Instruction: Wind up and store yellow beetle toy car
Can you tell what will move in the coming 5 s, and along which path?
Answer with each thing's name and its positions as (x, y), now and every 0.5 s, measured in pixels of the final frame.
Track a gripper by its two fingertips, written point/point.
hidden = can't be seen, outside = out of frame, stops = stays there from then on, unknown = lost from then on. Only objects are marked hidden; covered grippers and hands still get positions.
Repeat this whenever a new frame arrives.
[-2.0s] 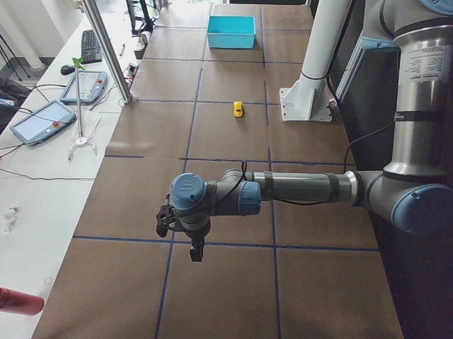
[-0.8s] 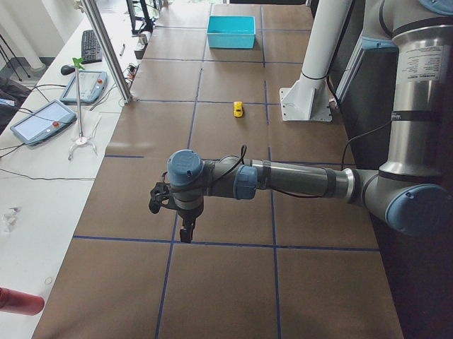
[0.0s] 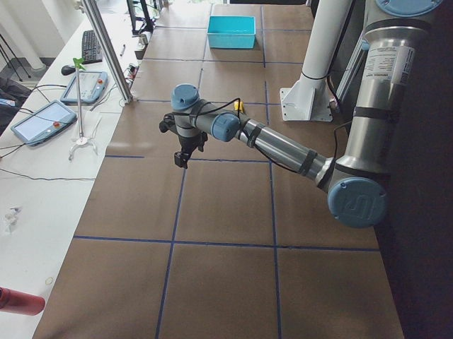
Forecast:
robot's left gripper: (185, 168)/(200, 153) (193, 124)/(210, 114) (214, 90)/(231, 83) (222, 71)/(238, 66) (226, 74)/(241, 72) (227, 89)/(242, 89) (228, 102)/(244, 101) (229, 103)/(244, 103) (231, 104)/(246, 104) (232, 105)/(246, 105) (232, 101)/(240, 102)

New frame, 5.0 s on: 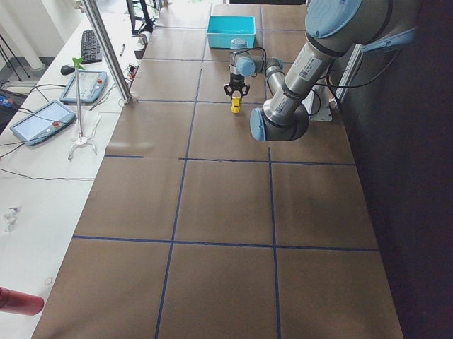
yellow beetle toy car: (236, 105) (226, 95) (219, 89) (219, 91) (219, 93) (219, 96) (219, 99) (219, 103) (221, 107) (221, 111) (221, 115)
robot's left gripper: (231, 100)/(240, 101) (219, 87)/(227, 87) (215, 84)/(223, 84) (216, 86)/(224, 86) (216, 88)/(224, 88) (216, 91)/(224, 92) (215, 94)/(223, 94) (216, 98)/(224, 98) (217, 102)/(226, 102) (218, 106)/(226, 106) (217, 110)/(226, 110)

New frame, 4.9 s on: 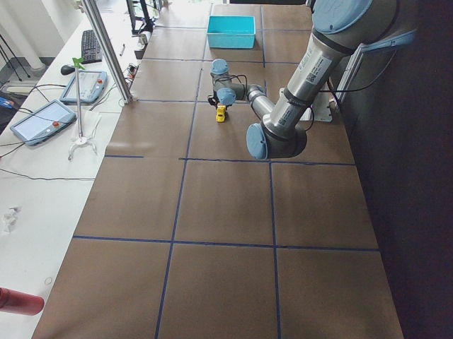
yellow beetle toy car: (221, 114) (222, 117) (224, 104) (227, 82) (230, 60) (231, 57) (231, 54) stops
robot's left gripper: (217, 109)/(226, 109) (219, 112)/(227, 112) (219, 113)/(228, 114) (215, 113)/(231, 113) (216, 114)/(231, 114) (216, 116)/(232, 116) (216, 120)/(231, 119) (211, 124)/(227, 122) (194, 127)/(211, 124) (182, 150)/(200, 145) (182, 190)/(198, 177)
robot's right gripper: outside outside outside outside outside outside outside outside outside (230, 8)/(225, 2) (227, 25)/(217, 20)

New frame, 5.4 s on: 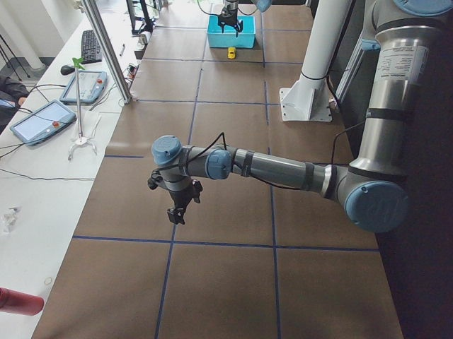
yellow beetle toy car: (231, 52) (231, 52) (231, 52) (231, 52) (231, 52) (231, 51) (230, 50) (230, 47) (232, 40) (233, 34) (234, 30)
robot's left gripper: (184, 221)/(198, 202) (188, 238)/(198, 213) (193, 240)/(198, 215) (200, 247)/(204, 221) stops
robot's right gripper: (236, 36)/(223, 33) (240, 42)/(227, 41) (240, 47)/(227, 46) (241, 50)/(228, 49) (241, 51)/(228, 50) (240, 52)/(227, 51) (235, 53)/(229, 53) (234, 45)/(228, 44) (239, 25)/(232, 24) (240, 23)/(234, 22) (236, 31)/(230, 31)

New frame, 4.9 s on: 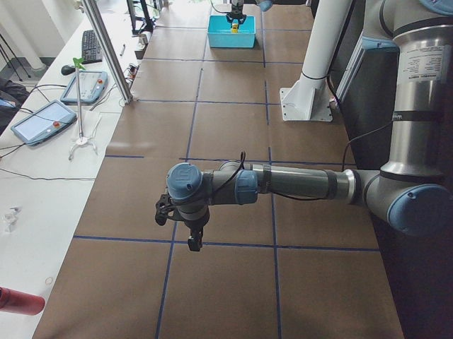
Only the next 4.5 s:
robot's right gripper: (237, 30)/(231, 29) (235, 35)/(229, 35) (236, 36)/(229, 36) (241, 29)/(229, 27) (240, 11)/(229, 8) (242, 1)/outside (239, 1)/outside outside stops

